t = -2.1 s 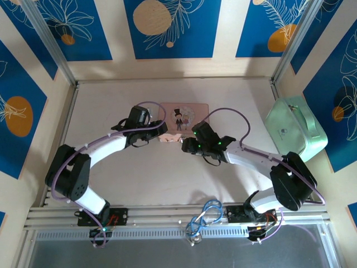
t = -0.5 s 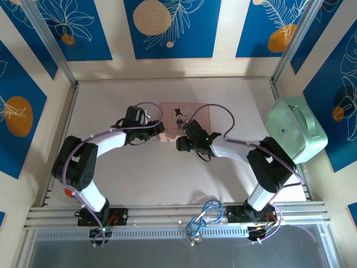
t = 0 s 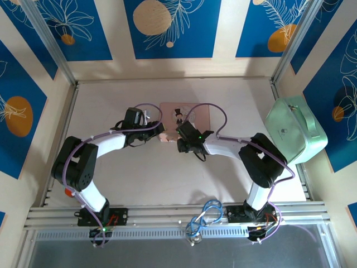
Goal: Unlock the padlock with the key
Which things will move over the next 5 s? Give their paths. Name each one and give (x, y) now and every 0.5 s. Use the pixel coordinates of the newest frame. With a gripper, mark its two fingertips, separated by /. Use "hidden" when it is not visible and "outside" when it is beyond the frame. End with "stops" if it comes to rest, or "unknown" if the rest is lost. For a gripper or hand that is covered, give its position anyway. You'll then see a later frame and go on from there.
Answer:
robot's right gripper: (183, 145)/(192, 144) (183, 144)/(188, 143) (186, 143)/(188, 143) (181, 147)/(187, 145) (193, 141)/(195, 141) (189, 142)/(189, 142) (184, 141)/(184, 141) (178, 143)/(184, 142) (185, 143)/(193, 144) stops

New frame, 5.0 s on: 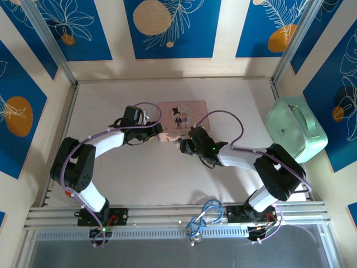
robot's right gripper: (184, 145)/(193, 145) (184, 142)/(193, 142) (180, 141)/(188, 140) stops

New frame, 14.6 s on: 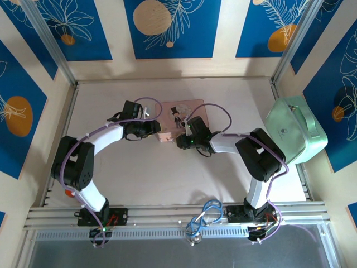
robot's left gripper: (155, 132)/(160, 130) (155, 132)/(160, 129) (155, 131)/(159, 129) (154, 132)/(160, 129) (153, 129)/(166, 125) (154, 133)/(164, 129) stops

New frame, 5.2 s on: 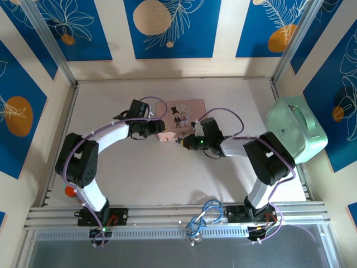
small blue padlock: (180, 140) (180, 140) (182, 139) (186, 141) (189, 149) (186, 158) (181, 166) (175, 174) stops
small silver keys on a ring: (176, 142) (176, 141) (178, 140) (182, 142) (185, 151) (182, 161) (177, 170) (172, 178) stops
robot's left gripper: (155, 132)/(163, 129) (155, 131)/(163, 129) (155, 131)/(162, 129) (155, 131)/(162, 129) (153, 132)/(162, 129) (147, 122)/(159, 118) (148, 133)/(158, 130) (150, 134)/(159, 132) (150, 135)/(159, 133) (138, 106)/(152, 104) (103, 120)/(123, 118)
robot's right gripper: (184, 143)/(184, 143) (184, 143)/(184, 143) (186, 140)/(187, 140) (189, 144)/(189, 144) (195, 152)/(196, 152) (193, 155)/(193, 155) (182, 173)/(182, 173) (179, 174)/(179, 174) (180, 170)/(187, 169) (206, 129)/(218, 129) (235, 133)/(252, 134)

